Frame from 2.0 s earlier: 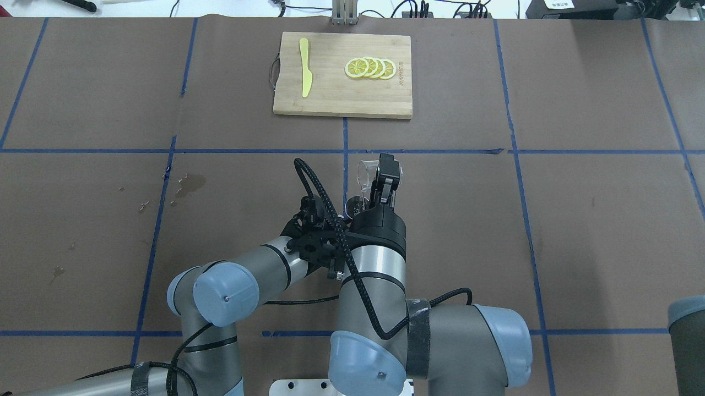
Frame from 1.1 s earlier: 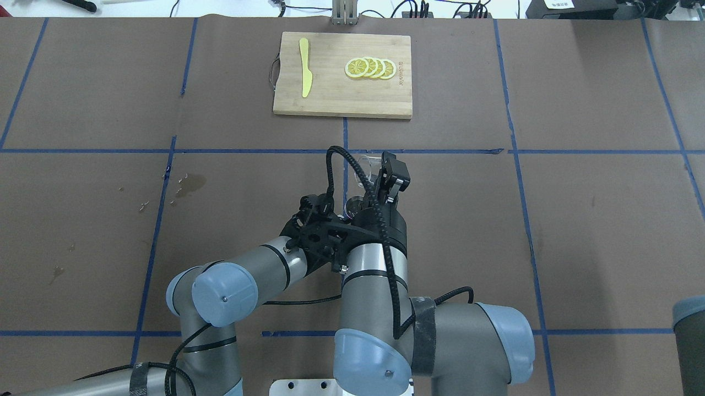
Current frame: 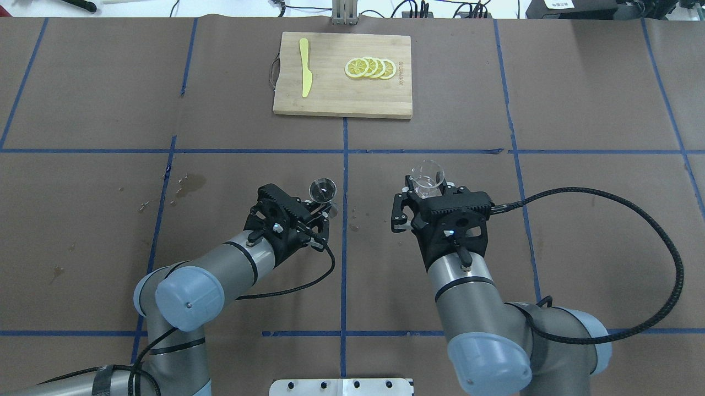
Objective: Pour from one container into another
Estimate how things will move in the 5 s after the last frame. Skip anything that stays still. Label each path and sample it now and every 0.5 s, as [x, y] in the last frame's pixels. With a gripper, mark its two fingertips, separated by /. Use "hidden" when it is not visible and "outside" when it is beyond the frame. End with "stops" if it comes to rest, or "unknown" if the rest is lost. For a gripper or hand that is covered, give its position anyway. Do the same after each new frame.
steel jigger: [326, 198] [275, 189] [194, 190] [148, 201] [121, 214] [114, 219] [107, 224] [105, 226] [111, 226] stops
clear glass beaker: [426, 180] [468, 188] [496, 199] stops
robot's left gripper: [322, 200]/[329, 205] [256, 187]/[263, 191] [194, 190]/[201, 193] [140, 202]/[148, 205] [122, 218]/[129, 220] [106, 224]/[113, 226] [106, 229]/[113, 231] [106, 230]/[114, 231] [107, 230]/[112, 231] [104, 229]/[114, 231] [82, 230]/[119, 238]
robot's right gripper: [412, 175]/[439, 172] [465, 185]/[491, 183] [479, 191]/[504, 189] stops

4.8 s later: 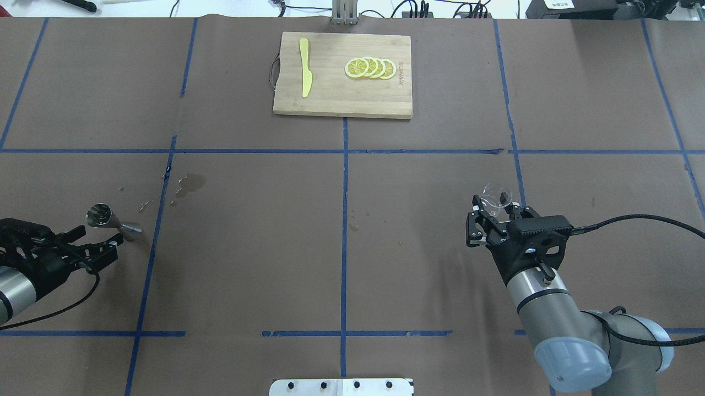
clear glass beaker: [495, 201] [495, 201] [505, 203] [524, 206] [545, 212] [550, 220] [549, 227] [548, 231] stops
robot's left gripper: [90, 228]/[121, 235] [68, 241]/[106, 250] [22, 245]/[61, 260] outside/[14, 221] outside outside outside stops
robot's right gripper: [477, 194]/[501, 192] [476, 194]/[501, 191] [482, 194]/[506, 192] [508, 197]/[532, 196] [530, 202]/[553, 203] [536, 210]/[559, 211] [532, 219]/[554, 219] [532, 222]/[554, 222] stops

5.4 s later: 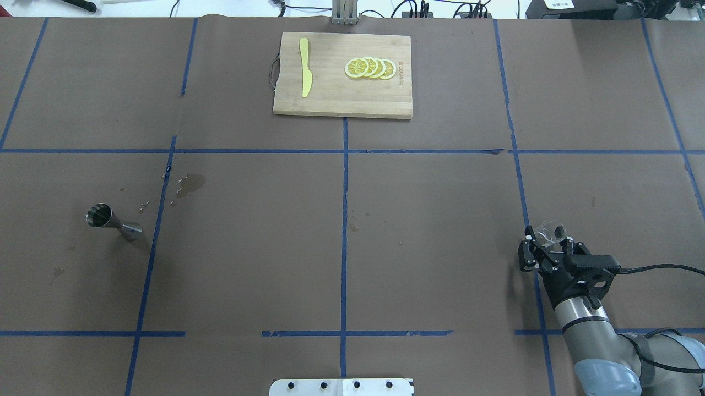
robot's right gripper: [529, 224]/[557, 225] [522, 237]/[563, 237] [546, 259]/[589, 257] [572, 272]/[617, 266] [611, 253]/[657, 243] [669, 230]/outside outside outside outside outside outside

